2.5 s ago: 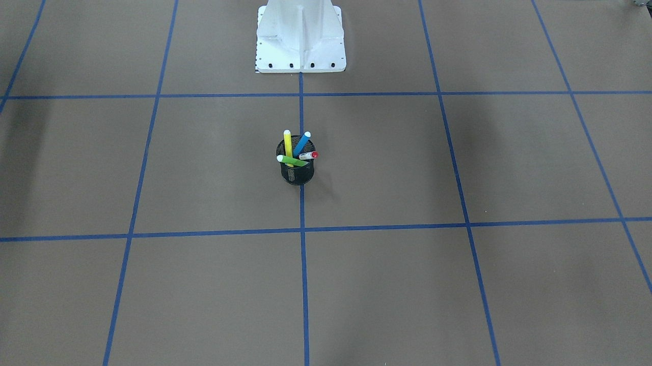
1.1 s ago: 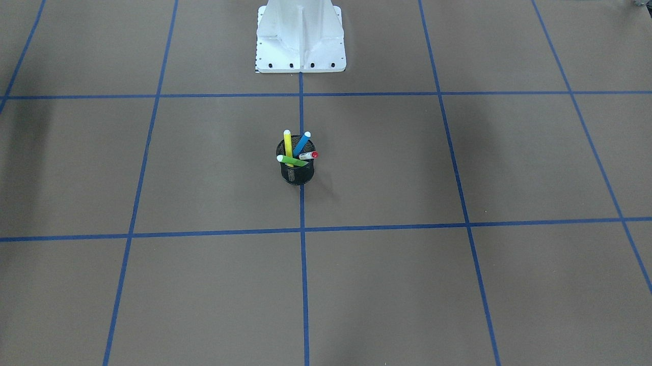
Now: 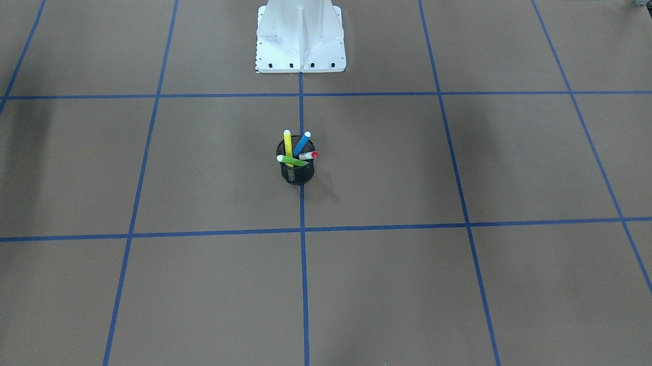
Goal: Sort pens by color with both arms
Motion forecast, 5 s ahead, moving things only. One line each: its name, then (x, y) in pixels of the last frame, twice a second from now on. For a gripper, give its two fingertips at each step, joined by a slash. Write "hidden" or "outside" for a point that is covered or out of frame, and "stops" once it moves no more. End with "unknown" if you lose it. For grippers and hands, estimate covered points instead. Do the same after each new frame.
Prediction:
robot's right gripper: outside outside outside outside outside outside outside outside outside (73, 157)/(28, 152) (199, 132)/(158, 122)

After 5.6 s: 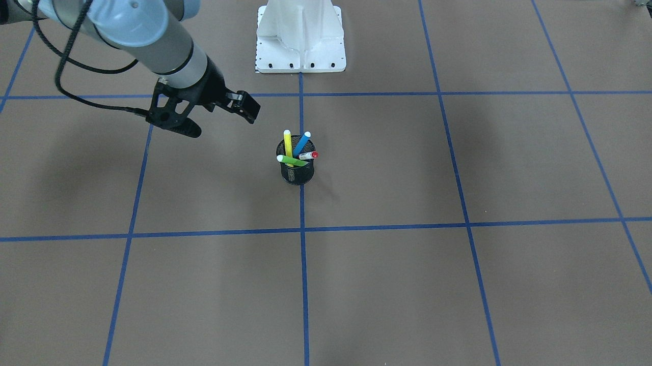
robot's right gripper: (273, 113)/(237, 102) (313, 117)/(281, 104) (322, 133)/(299, 121) (321, 140)/(300, 126) (318, 141)/(299, 129) (313, 143)/(296, 132) (312, 143)/(296, 132) (315, 140)/(300, 130) (314, 140)/(299, 131) (310, 141)/(300, 134) (311, 132)/(305, 128)

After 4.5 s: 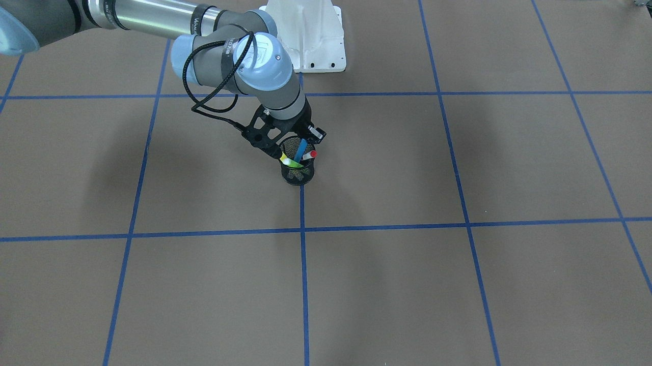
blue pen: (300, 153) (300, 143) (300, 133) (300, 124) (281, 186) (260, 255) (241, 316) (248, 315) (255, 314) stops
yellow pen: (288, 162) (293, 162) (298, 163) stops
robot's left gripper: outside outside outside outside outside outside outside outside outside outside outside/(641, 186)
robot's right gripper: (311, 141)/(300, 134) (311, 132)/(305, 129) (312, 97)/(305, 94) (311, 96)/(304, 93) (283, 158)/(274, 157) (257, 255)/(248, 255) (251, 293)/(242, 293) (260, 288)/(252, 289) (259, 287)/(251, 288) (270, 283)/(240, 286) (270, 286)/(227, 294)

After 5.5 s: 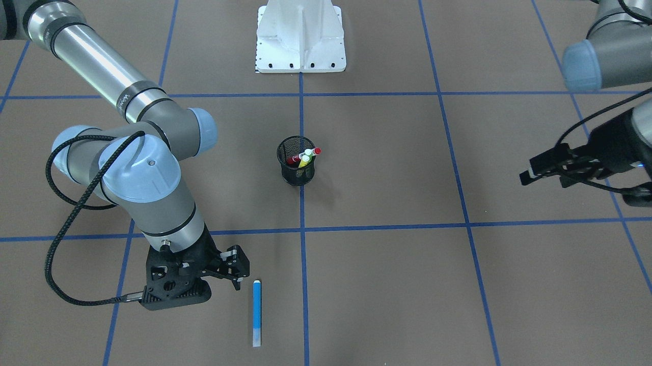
yellow pen: (303, 164) (303, 164) (303, 164) (303, 164) (303, 164) (303, 164) (303, 164) (298, 162) (294, 159) stops
green pen: (304, 160) (304, 160) (304, 160) (304, 160) (304, 160) (304, 160) (304, 160) (300, 161) (296, 162) (291, 163) (290, 163)
robot's left gripper: (563, 184)/(526, 181) (452, 155)/(415, 154) (379, 137)/(343, 129) (342, 131)/(307, 116) (332, 144)/(299, 128) (330, 153)/(302, 140) (325, 151)/(303, 141) (320, 148)/(304, 141) (320, 151)/(307, 145) (318, 151)/(310, 147) (312, 146)/(312, 146)
robot's right gripper: (238, 286)/(190, 294) (205, 264)/(155, 270) (180, 246)/(132, 249) (174, 236)/(127, 239) (172, 236)/(126, 238) (172, 237)/(125, 239) stops

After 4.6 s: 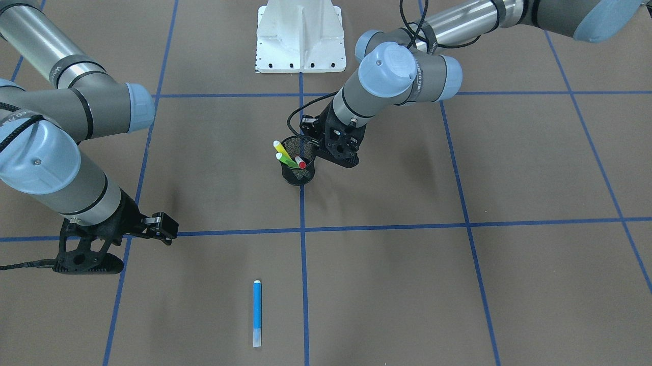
robot's left gripper: (315, 149)/(311, 147) (312, 146)/(311, 146) (318, 154)/(296, 144) (303, 165)/(276, 158) (311, 161)/(283, 157) (316, 167)/(290, 166) (314, 167)/(292, 166) (312, 166)/(294, 165) (309, 163)/(294, 162) stops

